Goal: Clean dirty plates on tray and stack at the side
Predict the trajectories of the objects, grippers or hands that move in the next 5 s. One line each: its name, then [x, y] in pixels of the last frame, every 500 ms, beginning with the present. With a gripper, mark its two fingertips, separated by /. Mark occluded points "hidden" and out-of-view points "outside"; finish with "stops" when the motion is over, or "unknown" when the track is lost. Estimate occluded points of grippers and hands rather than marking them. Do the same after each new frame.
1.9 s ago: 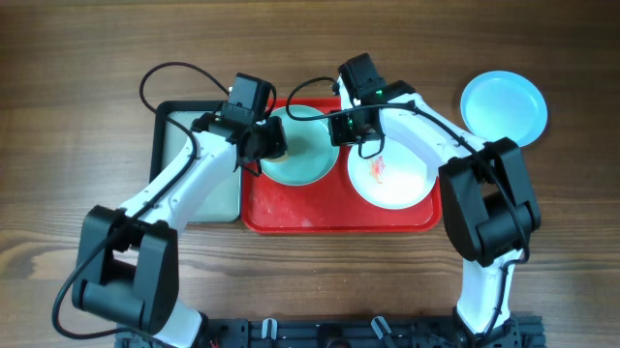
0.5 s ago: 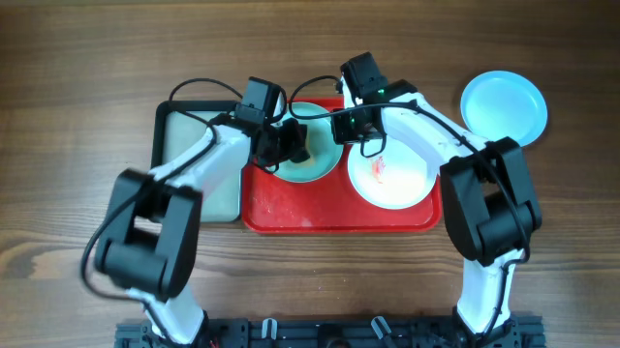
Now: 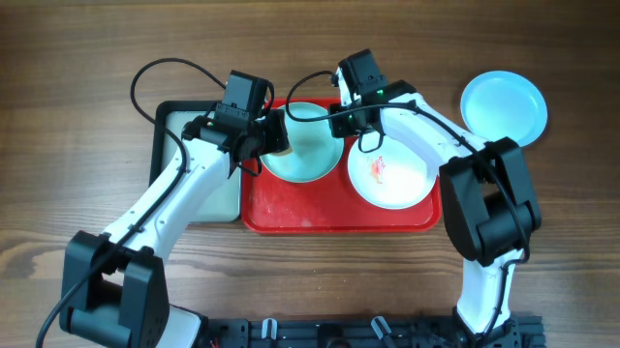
yellow-green sponge: [281, 145] [281, 145] [281, 145] [280, 147] [279, 152] [278, 159] [288, 158] [297, 146] [275, 167] [305, 153] [205, 174]
robot's left gripper: [278, 135]/[278, 135] [278, 135]/[278, 135] [277, 135]/[277, 134] [277, 136]/[277, 136] [277, 137]/[277, 137] [275, 145]/[275, 145] [293, 150]/[293, 150] [295, 140]/[295, 140] [275, 160]/[275, 160] [310, 147]/[310, 147] [185, 169]/[186, 169]
robot's right gripper: [335, 125]/[340, 124] [334, 124]/[339, 123] [340, 118]/[346, 118] [336, 125]/[340, 124] [339, 129]/[339, 129] [328, 134]/[328, 134] stops

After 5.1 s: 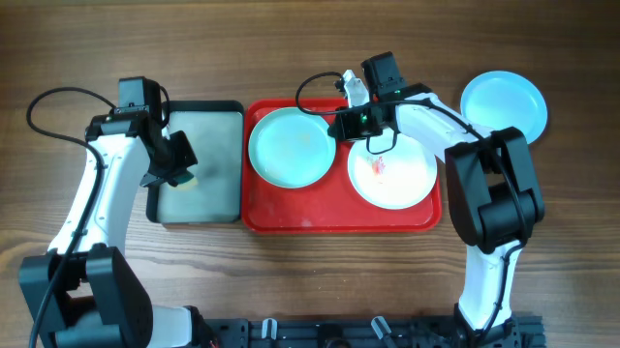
mint green plate: [293, 148] [289, 149] [305, 101] [241, 102] [217, 94] [197, 85] [200, 67] [223, 66] [337, 73] [452, 80] [509, 90]
robot's left gripper: [180, 169]/[181, 169] [180, 169]/[180, 169] [182, 169]/[182, 169] [189, 173]/[189, 173] [189, 176]/[189, 176] [189, 175]/[189, 175] [189, 171]/[189, 171] [189, 171]/[189, 171] [189, 170]/[189, 170] [189, 165]/[190, 165] [193, 163]/[194, 163]
robot's right gripper: [329, 133]/[330, 133] [326, 134]/[326, 134] [346, 86]/[346, 85] [275, 79]/[275, 79] [253, 63]/[254, 63] [228, 57]/[228, 57] [229, 51]/[229, 51] [235, 53]/[235, 53] [274, 68]/[274, 68] [499, 80]/[499, 80] [554, 110]/[554, 111]

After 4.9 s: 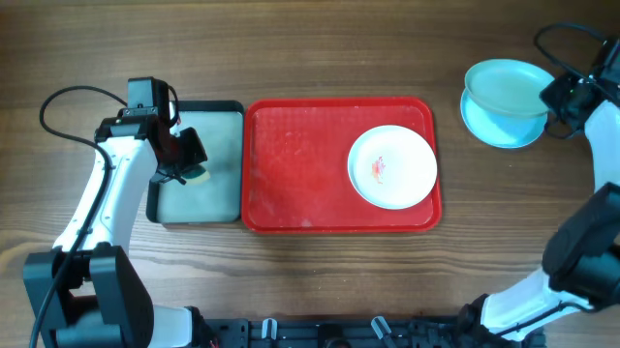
mint green plate: [510, 88] [507, 96] [504, 103] stops
white plate: [392, 167] [392, 167] [392, 167] [381, 167] [361, 163] [353, 161] [343, 161] [328, 160] [315, 160] [310, 160] [309, 158]
robot's right gripper: [560, 102]/[560, 102] [513, 108]/[543, 131] [376, 123]/[399, 125] [334, 170]/[353, 166] [285, 154]/[300, 153] [401, 133]/[417, 134] [385, 159]/[386, 159] [348, 160]/[348, 160] [362, 159]/[363, 158] [350, 153]/[350, 153] [353, 145]/[367, 145]

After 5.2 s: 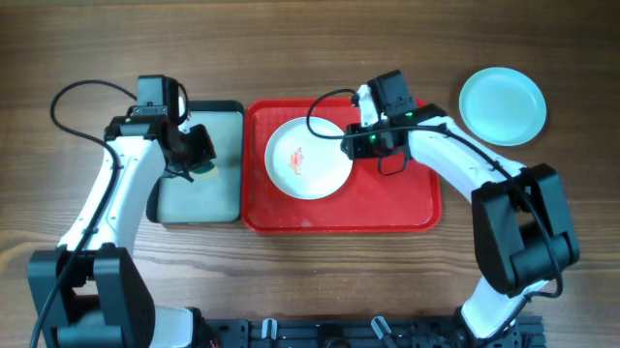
white plate: [309, 158] [310, 158] [314, 158] [309, 162] [306, 164] [302, 165] stops
yellow-green sponge: [203, 168] [209, 167] [220, 164] [278, 151] [288, 159] [284, 164] [284, 176] [299, 170] [299, 168] stops
robot's left gripper: [204, 157]/[204, 157] [208, 157]/[208, 157] [216, 154]/[216, 154] [283, 145]/[284, 145] [291, 149]/[291, 149] [282, 153]/[282, 153] [281, 175]/[281, 175] [310, 166]/[311, 166] [282, 152]/[282, 152] [271, 152]/[271, 152] [297, 155]/[297, 155]
robot's right gripper: [340, 148]/[354, 147] [352, 146]/[352, 146] [352, 150]/[353, 150] [349, 157]/[354, 156] [347, 159]/[350, 159] [340, 161]/[340, 161] [340, 162]/[341, 162] [341, 161]/[341, 161] [334, 165]/[336, 165] [341, 157]/[341, 157] [341, 157]/[341, 157]

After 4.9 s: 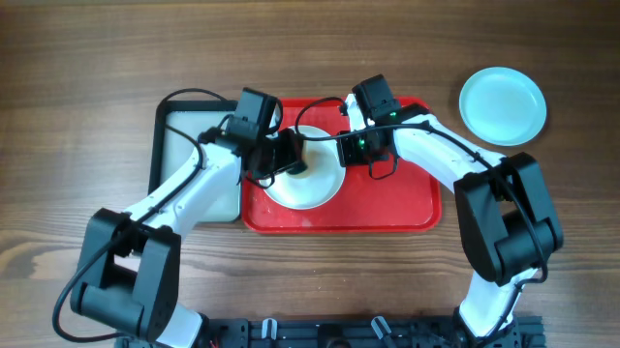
white plate: [301, 167] [301, 167] [301, 167] [301, 167] [302, 166] [301, 167] [301, 167] [301, 167] [301, 167] [299, 169] [300, 131]
yellow-green sponge: [298, 164] [307, 163] [305, 165] [285, 170] [299, 168] [301, 144] [324, 154] [302, 163] [233, 153] [201, 176] [193, 181]
robot's left gripper: [299, 158]/[299, 158] [315, 146]/[315, 146] [291, 164]/[291, 164] [272, 161]/[273, 161] [294, 164]/[295, 164] [299, 131]/[299, 131] [329, 158]/[329, 158] [311, 166]/[311, 166] [253, 134]/[254, 134] [185, 170]/[185, 170] [189, 175]/[189, 175]

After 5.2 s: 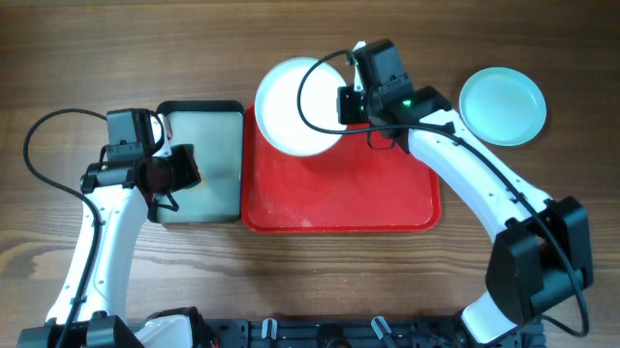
white plate: [302, 106] [218, 102] [188, 80] [185, 66] [236, 72] [355, 80] [488, 87] [503, 105] stops
yellow-green sponge: [192, 175] [192, 175] [192, 172] [189, 162] [196, 158] [199, 155] [200, 151] [201, 151] [204, 158] stops
robot's left gripper: [188, 170]/[189, 170] [188, 170]/[188, 169] [188, 170]/[188, 170] [187, 165]/[188, 165] [194, 161]/[194, 161] [193, 150]/[194, 150] [199, 153]/[200, 153] [199, 153]/[200, 153] [196, 155]/[204, 154] [179, 162]/[222, 156] [179, 162]/[222, 156]
robot's right gripper: [346, 94]/[346, 94] [259, 82]/[259, 82] [217, 56]/[217, 55] [219, 46]/[219, 45] [276, 54]/[276, 54] [414, 53]/[415, 53] [560, 100]/[560, 100] [538, 108]/[557, 124] [479, 95]/[502, 106] [459, 92]/[498, 108] [459, 92]/[498, 108]

